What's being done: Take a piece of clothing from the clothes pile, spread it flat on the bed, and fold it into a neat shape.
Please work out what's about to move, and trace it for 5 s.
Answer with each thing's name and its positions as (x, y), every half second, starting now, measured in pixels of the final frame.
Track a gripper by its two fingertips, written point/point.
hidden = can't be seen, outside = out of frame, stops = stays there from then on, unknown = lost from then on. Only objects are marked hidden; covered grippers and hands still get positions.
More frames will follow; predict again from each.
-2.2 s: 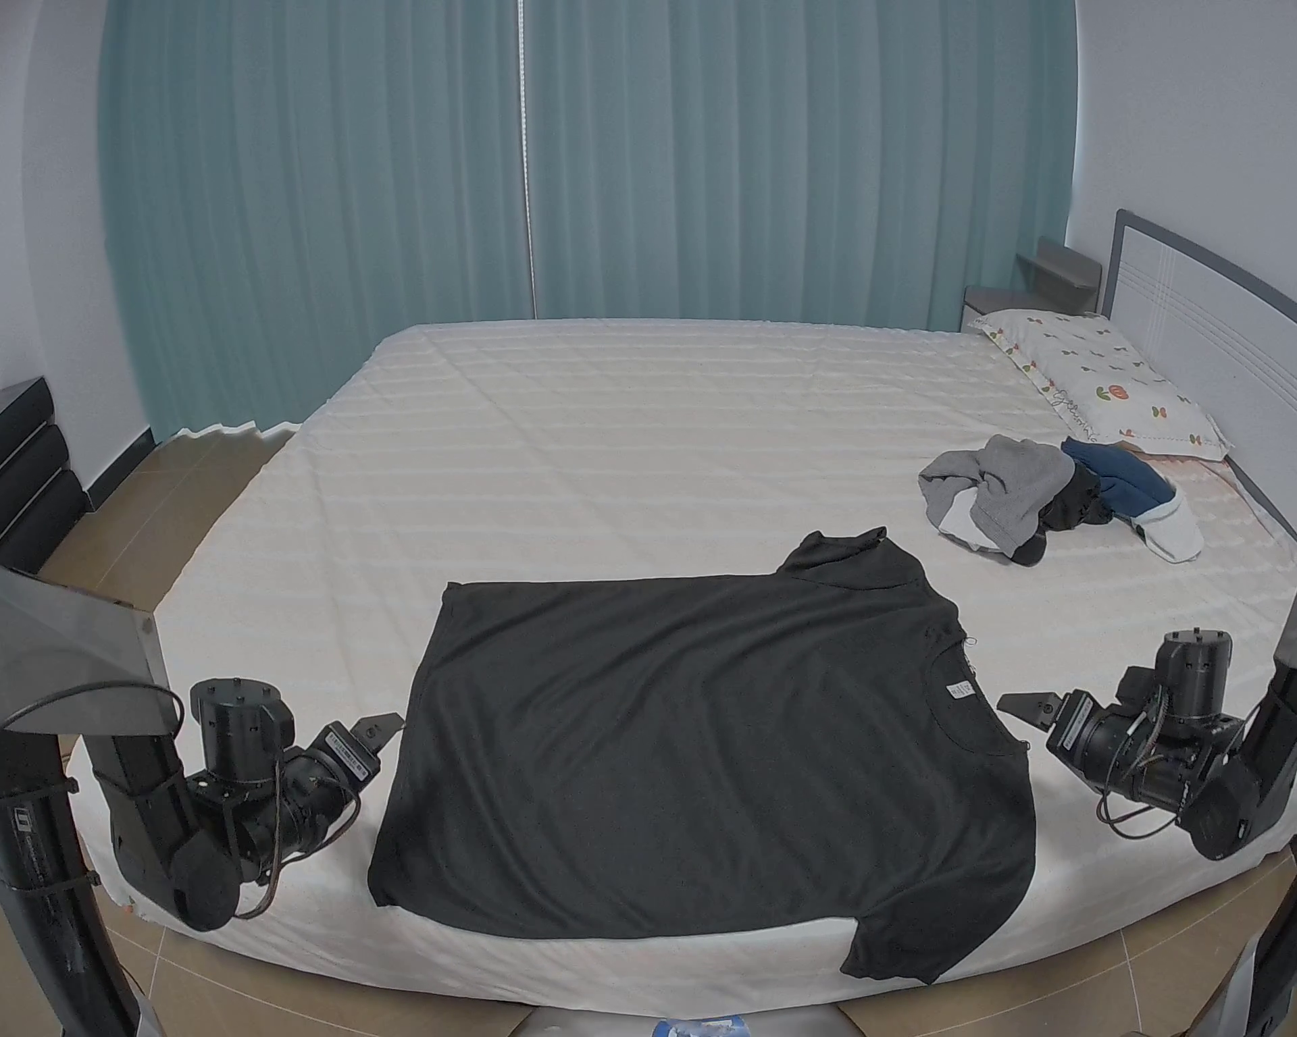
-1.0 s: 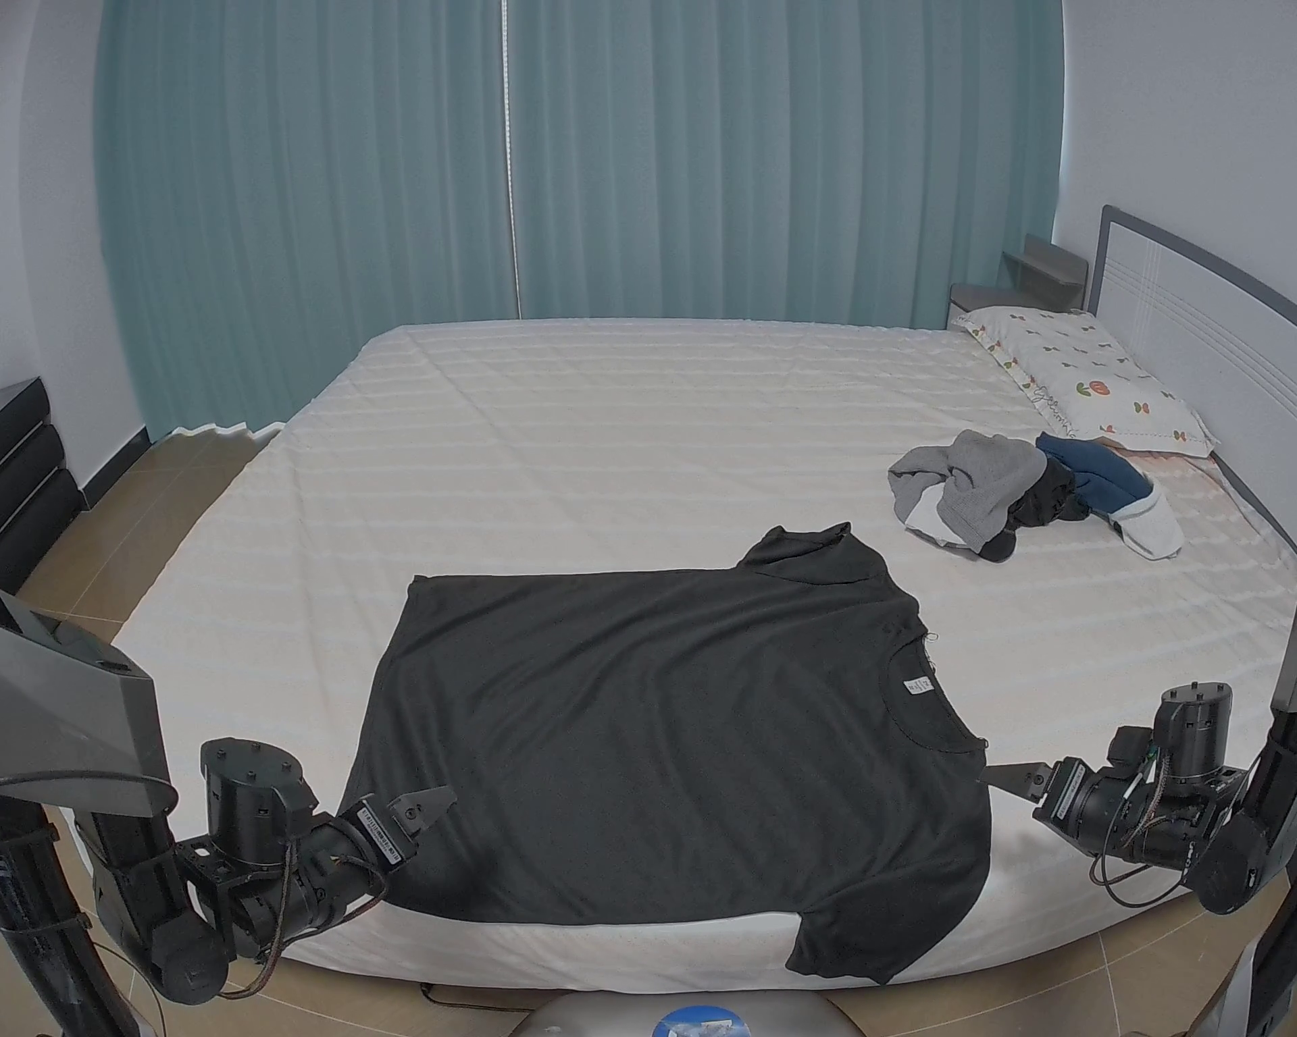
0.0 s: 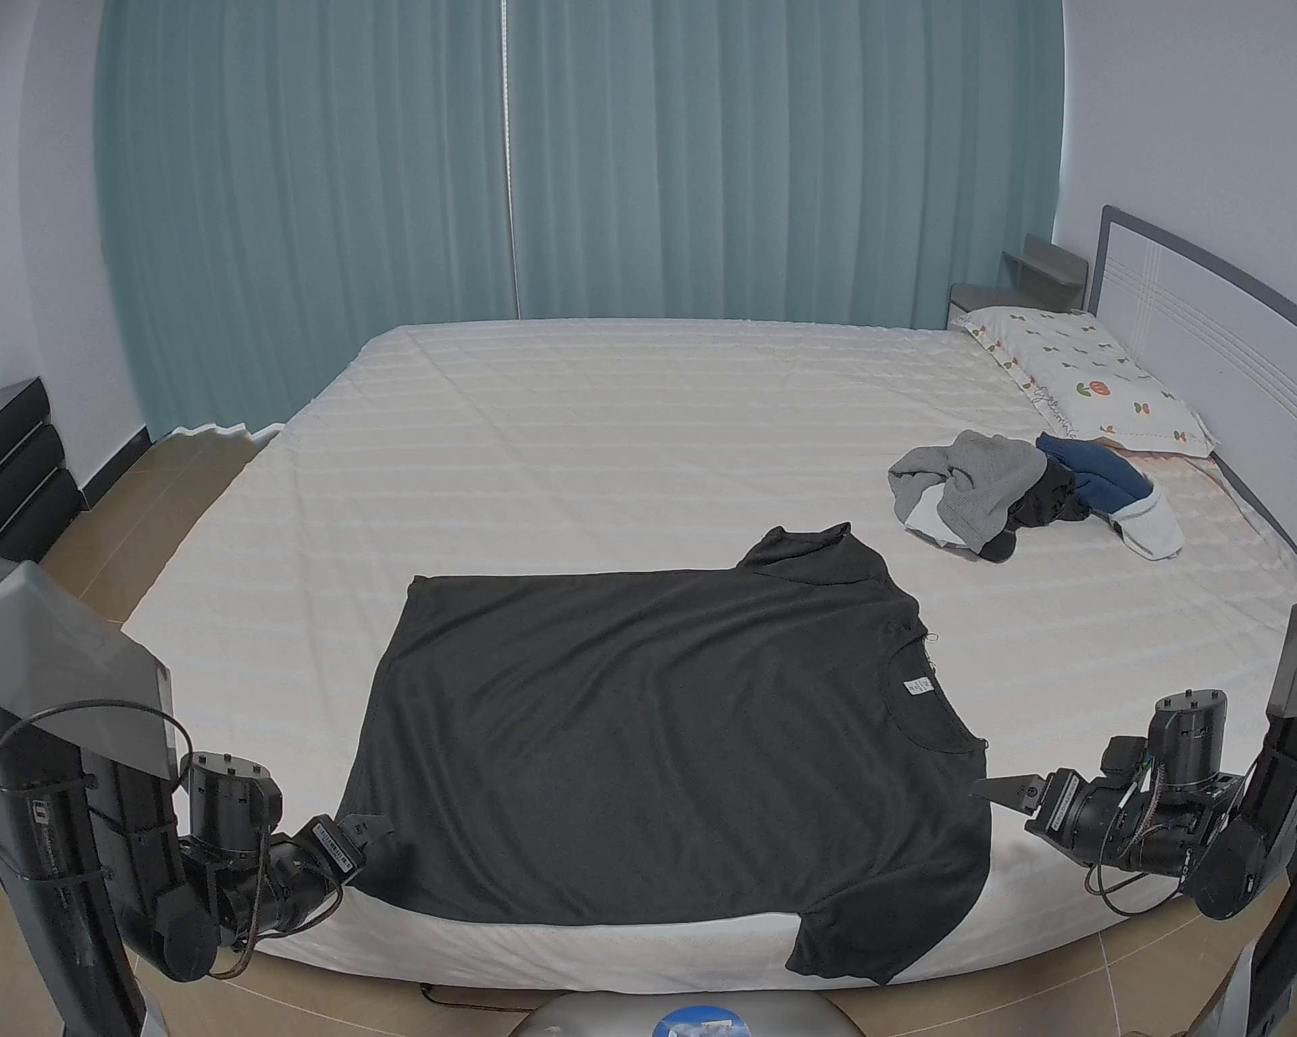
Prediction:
robot's left gripper: (328, 878)/(388, 826) (338, 896)/(400, 848) (350, 881)/(379, 858) (344, 864)/(348, 861) (354, 848)/(359, 845) (363, 847)/(367, 844) stops
robot's right gripper: (979, 778)/(1029, 815) (978, 777)/(1029, 815) (977, 779)/(1028, 816) (979, 783)/(1030, 819) (973, 807)/(1027, 839) (959, 803)/(1012, 835) (977, 798)/(980, 800) (978, 732)/(980, 734) (951, 707)/(986, 731) (938, 806)/(994, 820) (915, 827)/(970, 835)

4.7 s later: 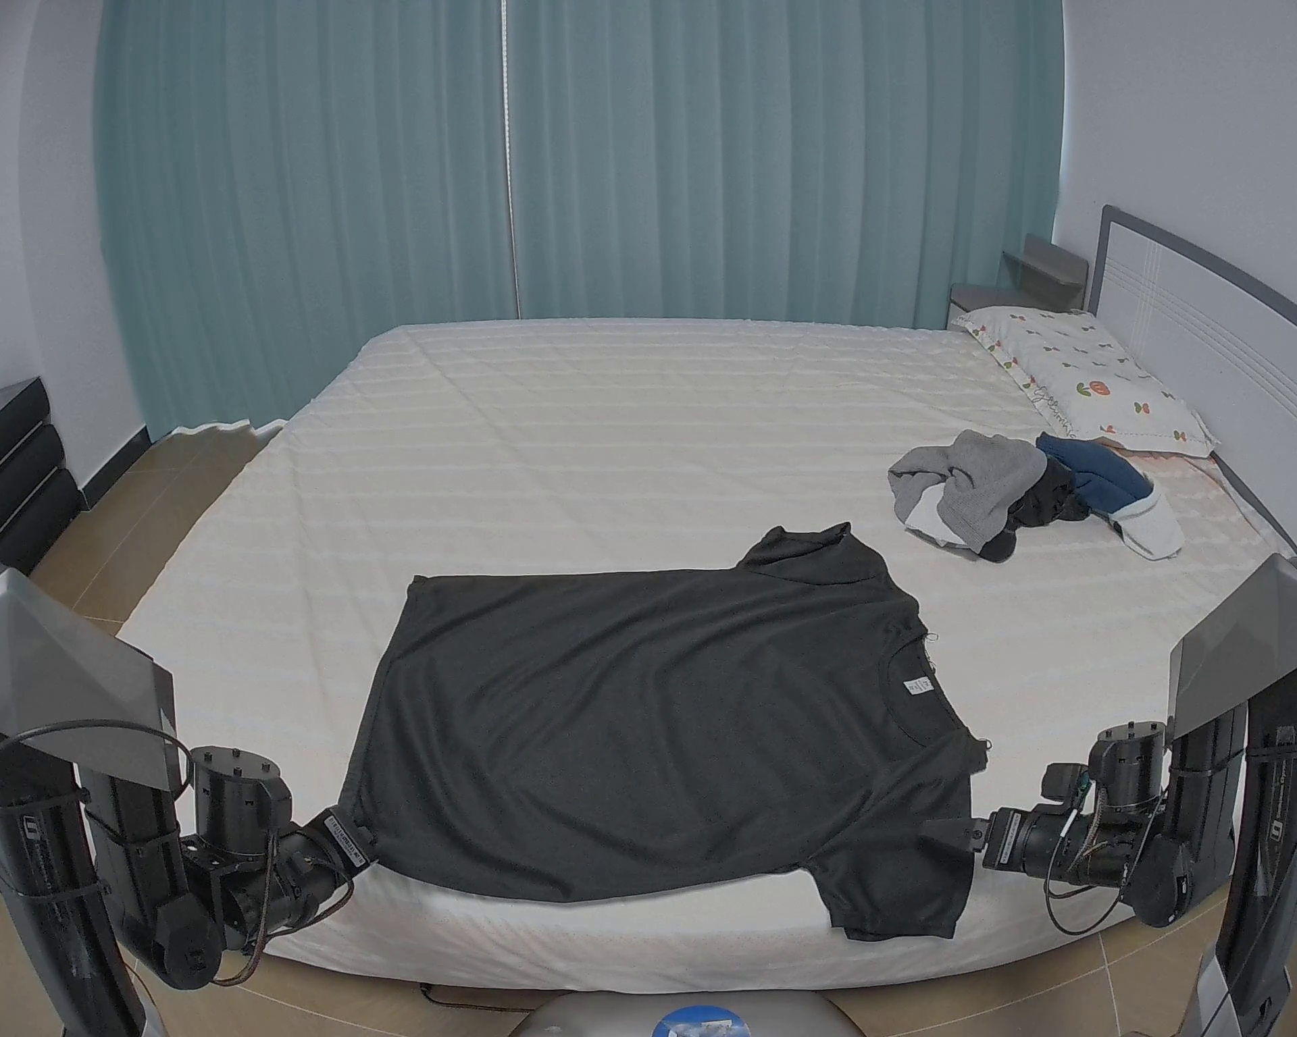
black T-shirt: (681, 729) (681, 729) (683, 729) (687, 735) (691, 749) (695, 775) (699, 796) (700, 794) (698, 769) (695, 753) (695, 750)
robot's left gripper: (362, 839)/(366, 836) (362, 839)/(366, 836) (360, 836)/(364, 833) (347, 862)/(352, 860) (334, 886)/(339, 885) (324, 921)/(330, 920) (326, 947)/(333, 947) (319, 942)/(326, 942) (317, 845)/(323, 843) (317, 835)/(322, 834) (334, 816)/(339, 814)
robot's right gripper: (926, 819)/(983, 830) (939, 834)/(958, 836) (982, 839)/(985, 840) (1006, 884)/(1009, 884) (1024, 903)/(1028, 903) (1037, 923)/(1042, 923) (1048, 936)/(1053, 935) (1056, 927)/(1061, 926) (1052, 835)/(1056, 835) (1050, 796)/(1054, 796) (1033, 768)/(1037, 769)

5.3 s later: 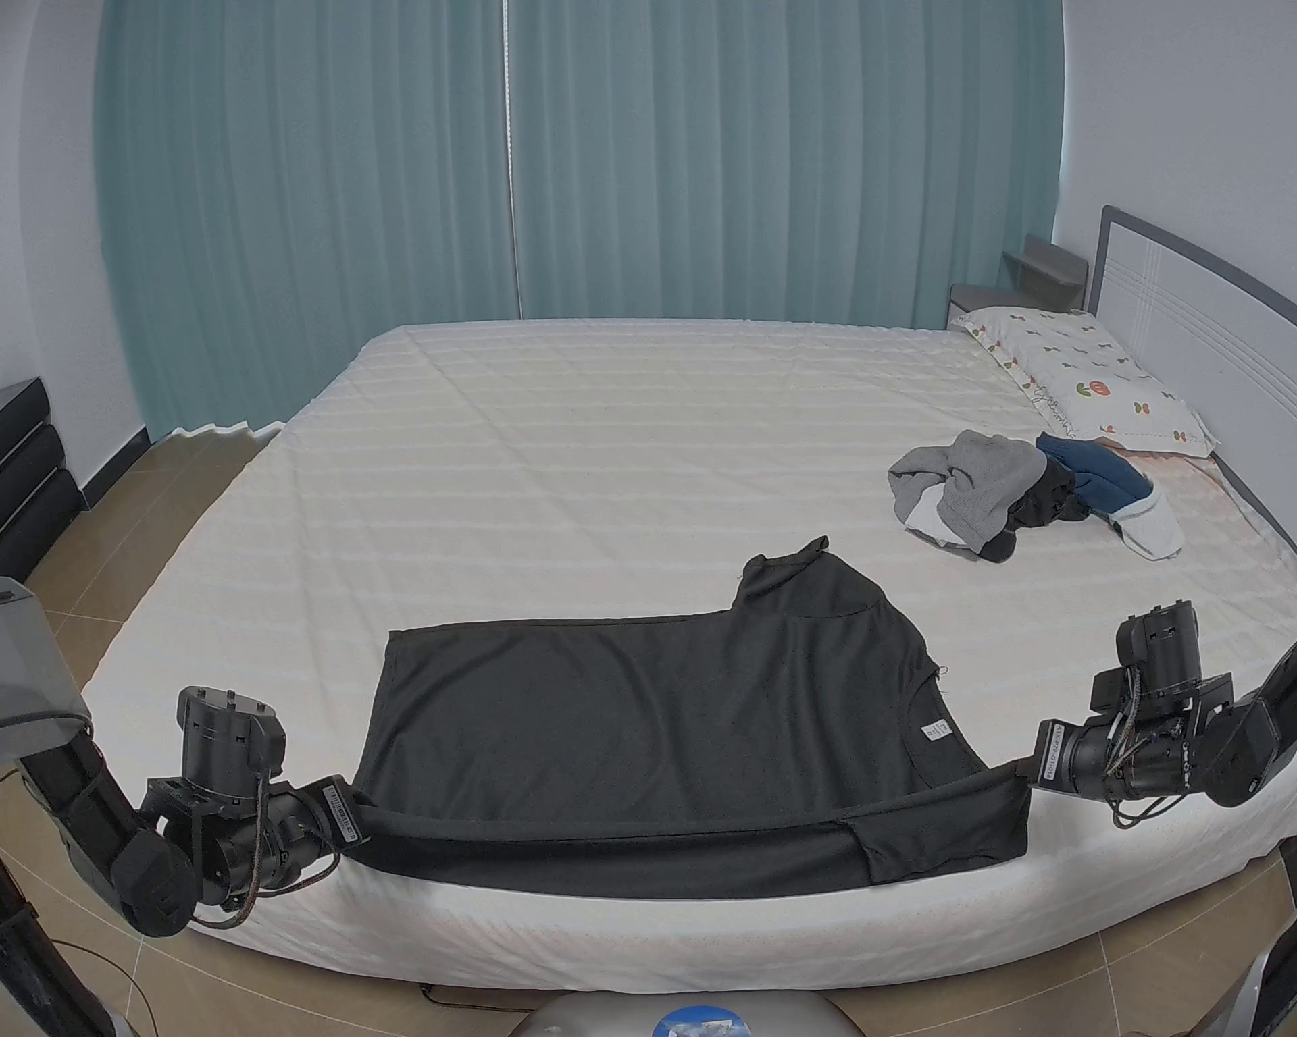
black T-shirt: (695, 747) (695, 748) (694, 747) (693, 746) (692, 746) (691, 745) (691, 745) (685, 747) (676, 750) stops
robot's left gripper: (343, 811)/(349, 809) (322, 814)/(328, 812) (337, 808)/(343, 806) (359, 805)/(364, 803) (371, 794)/(376, 792) (341, 806)/(409, 757) (340, 800)/(402, 739) (343, 808)/(401, 742) (345, 821)/(403, 757) (372, 848)/(437, 790) (373, 816)/(434, 757)
robot's right gripper: (1024, 759)/(1028, 760) (1024, 758)/(1028, 760) (1021, 750)/(1025, 752) (1007, 747)/(1011, 748) (994, 747)/(997, 748) (960, 731)/(1024, 769) (988, 734)/(1041, 786) (988, 747)/(1040, 800) stops

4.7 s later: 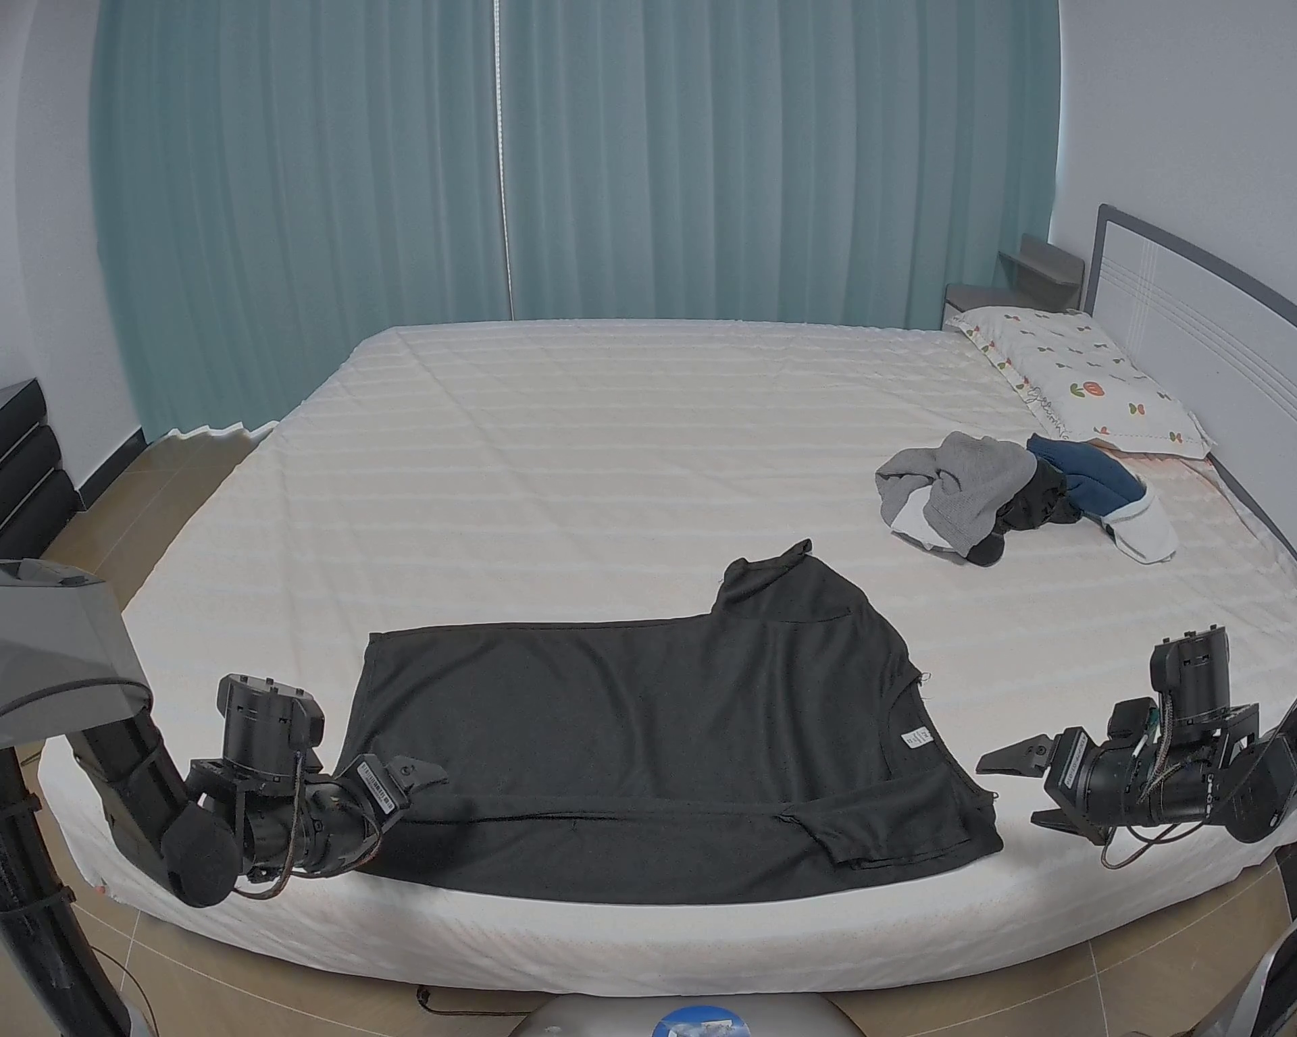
robot's left gripper: (379, 832)/(441, 773) (366, 790)/(422, 727) (342, 749)/(381, 677) (314, 735)/(353, 664) (333, 765)/(388, 709) (343, 782)/(403, 730) (368, 768)/(380, 758) (357, 754)/(360, 751) (330, 776)/(390, 726) (340, 787)/(402, 740) (356, 770)/(359, 768)

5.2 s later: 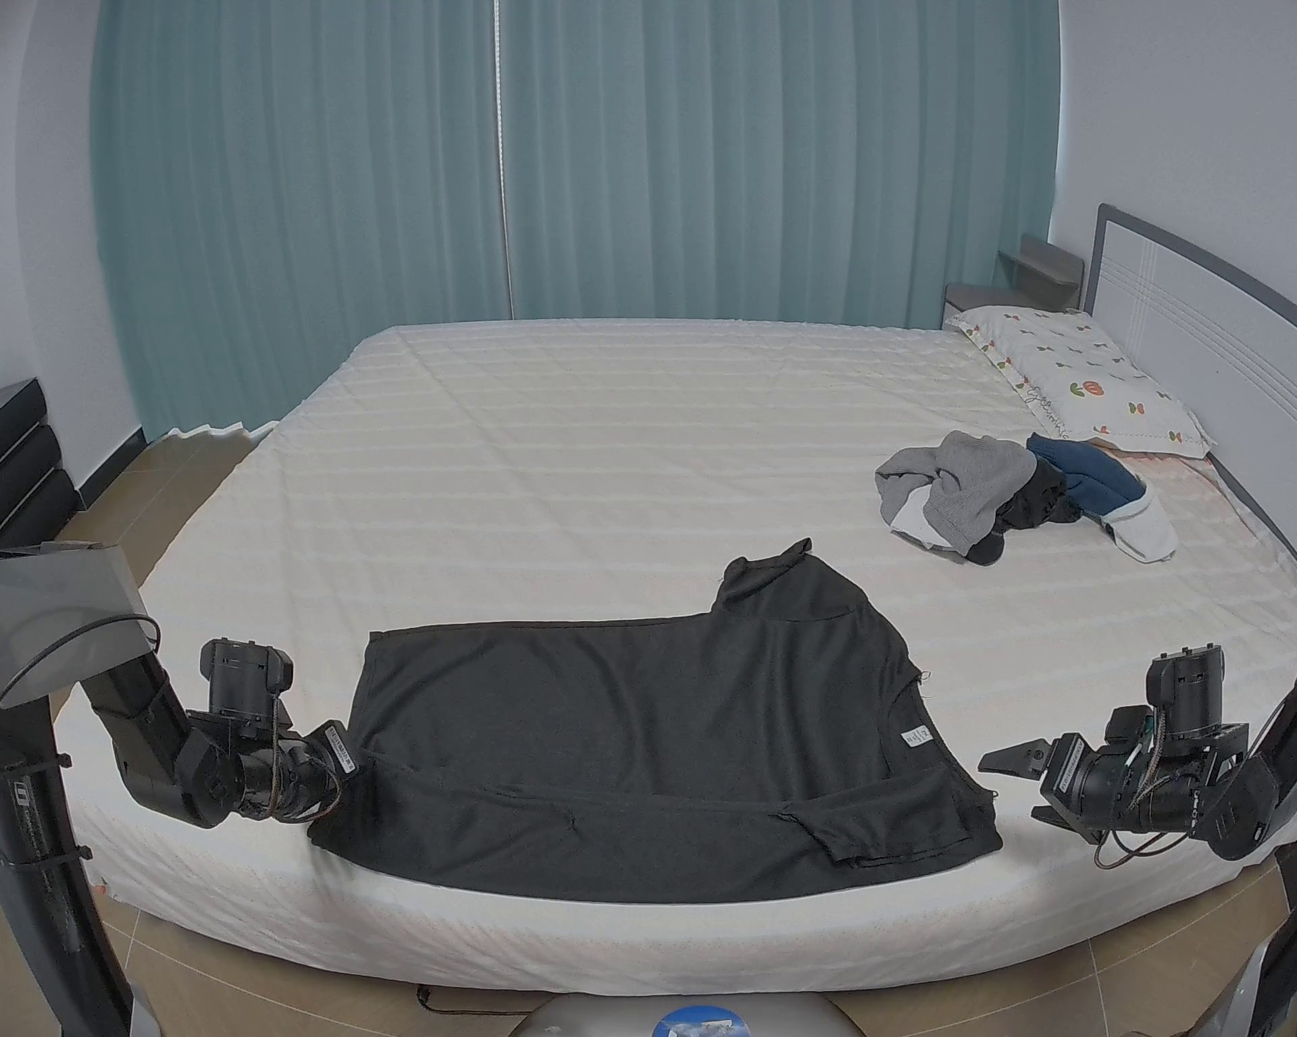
robot's left gripper: (349, 771)/(353, 769) (310, 781)/(357, 756) (325, 758)/(384, 706) (349, 751)/(408, 711) (354, 764)/(413, 726) (352, 761)/(411, 724) (348, 765)/(407, 728) (363, 758)/(366, 755) (353, 755)/(357, 753) stops
robot's right gripper: (986, 754)/(1037, 803) (987, 755)/(1037, 803) (985, 756)/(1036, 804) (981, 761)/(1032, 808) (978, 764)/(1030, 810) (979, 763)/(1030, 810) (978, 765)/(1030, 811) (978, 764)/(1030, 811) (973, 742)/(1025, 788) (932, 732)/(991, 761) (901, 733)/(958, 755)

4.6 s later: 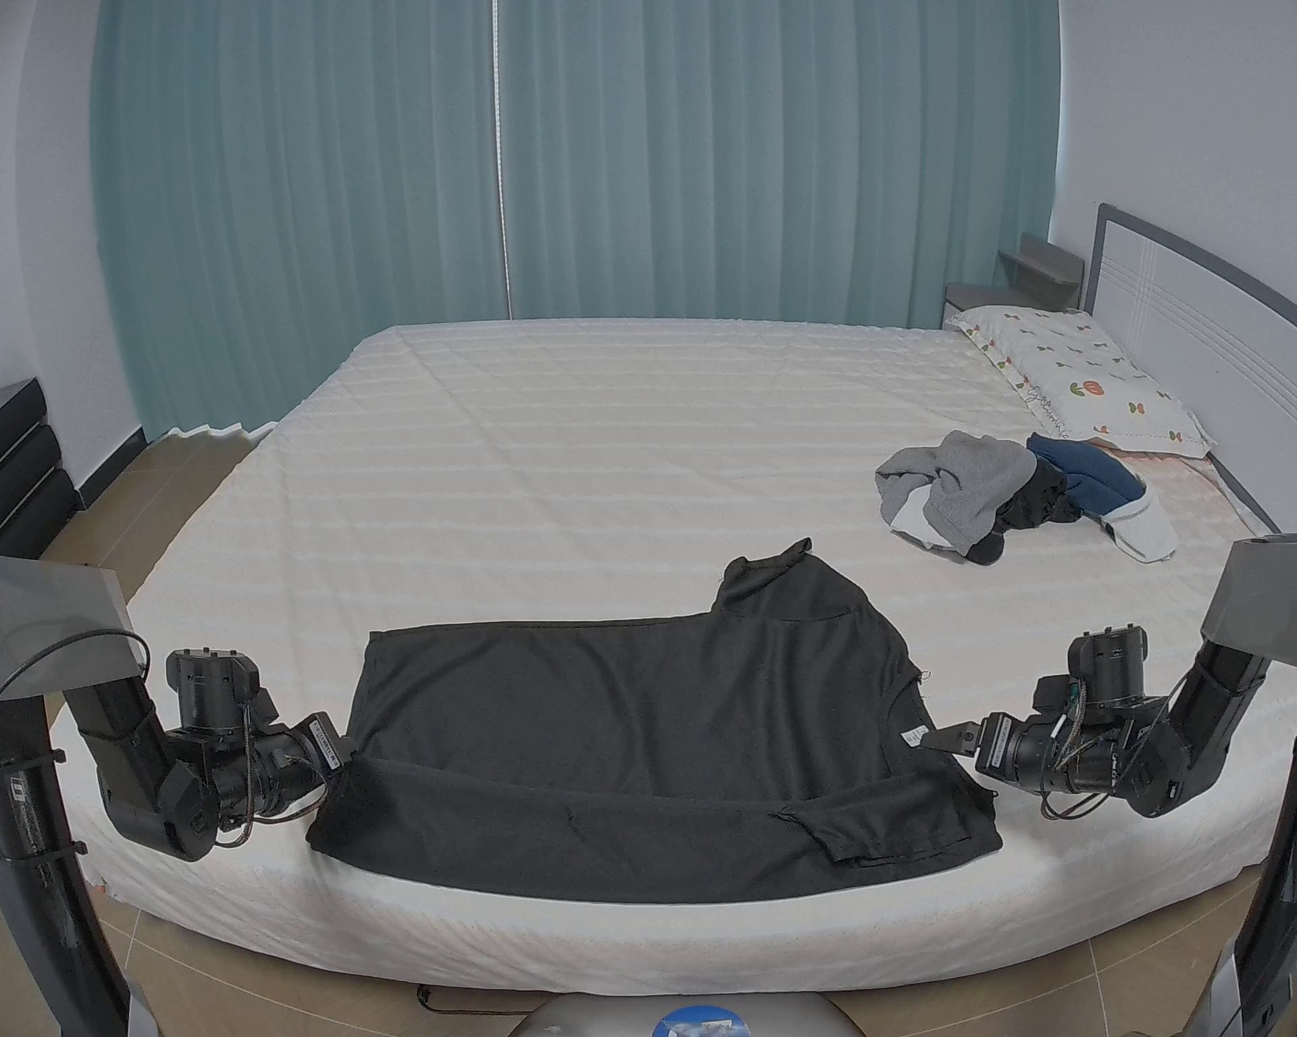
robot's left gripper: (348, 748)/(351, 746) (348, 748)/(352, 746) (348, 749)/(352, 747) (347, 749)/(351, 746) (336, 740)/(340, 738) (322, 745)/(326, 743) (324, 747)/(328, 745) (334, 760)/(339, 758) (334, 769)/(350, 762) (302, 764)/(364, 724) (289, 754)/(345, 705)
robot's right gripper: (921, 730)/(980, 754) (899, 739)/(955, 759) (892, 760)/(946, 774) (936, 763)/(939, 764) (961, 748)/(964, 749) (996, 748)/(998, 750) (982, 740)/(985, 742) (962, 745)/(964, 746) (953, 751)/(959, 754) (950, 710)/(987, 754) (983, 691)/(1005, 752)

